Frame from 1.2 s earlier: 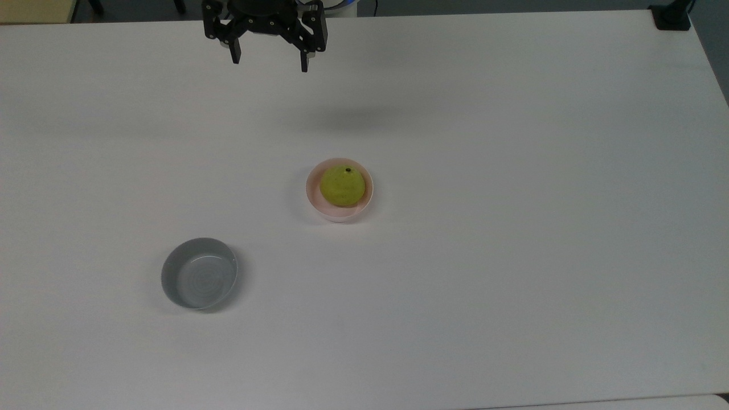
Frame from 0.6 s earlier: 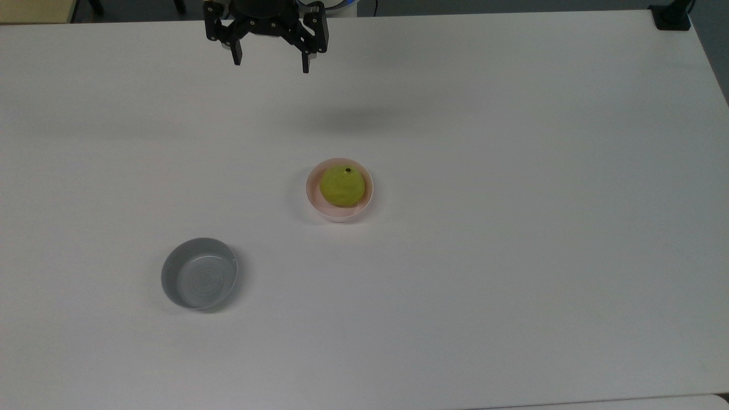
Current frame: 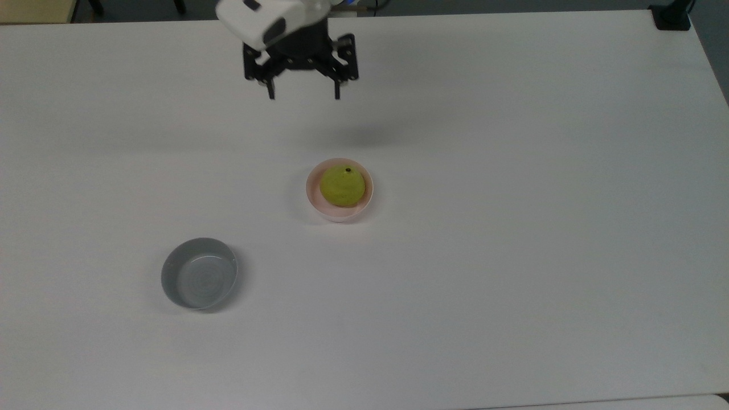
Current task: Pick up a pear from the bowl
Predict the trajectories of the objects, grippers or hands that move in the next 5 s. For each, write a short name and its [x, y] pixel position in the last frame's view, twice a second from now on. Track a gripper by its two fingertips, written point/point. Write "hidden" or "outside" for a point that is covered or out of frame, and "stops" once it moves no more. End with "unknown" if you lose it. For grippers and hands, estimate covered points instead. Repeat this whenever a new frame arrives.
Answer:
green pear: [343, 186] [343, 186] [343, 186] [343, 186] [341, 186] [340, 186] [338, 179] [311, 159] [246, 170] [235, 198] [237, 205]
black two-finger gripper: [272, 99]/[337, 99] [317, 154]/[375, 148] [321, 175]/[376, 168] [318, 186]/[368, 181] [318, 191]/[364, 185] [318, 192]/[362, 186] [316, 184]/[361, 179] [287, 164]/[336, 160] [220, 173]/[269, 173] [210, 200]/[258, 200] [213, 196]/[270, 196]

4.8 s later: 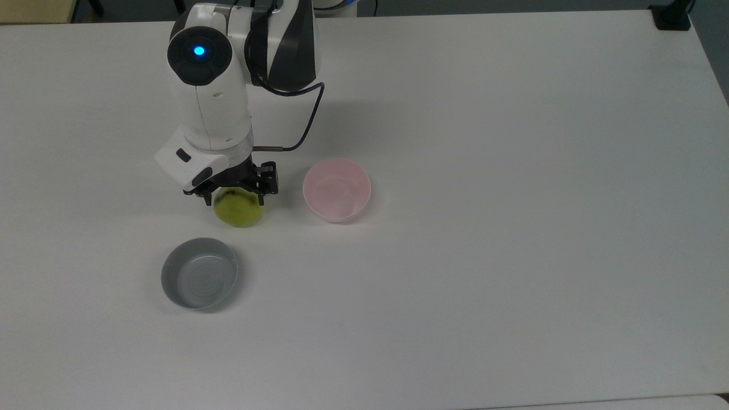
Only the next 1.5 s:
black two-finger gripper: [208, 205]/[262, 205] [219, 184]/[280, 185] [266, 104]/[332, 111] [272, 55]/[341, 63]

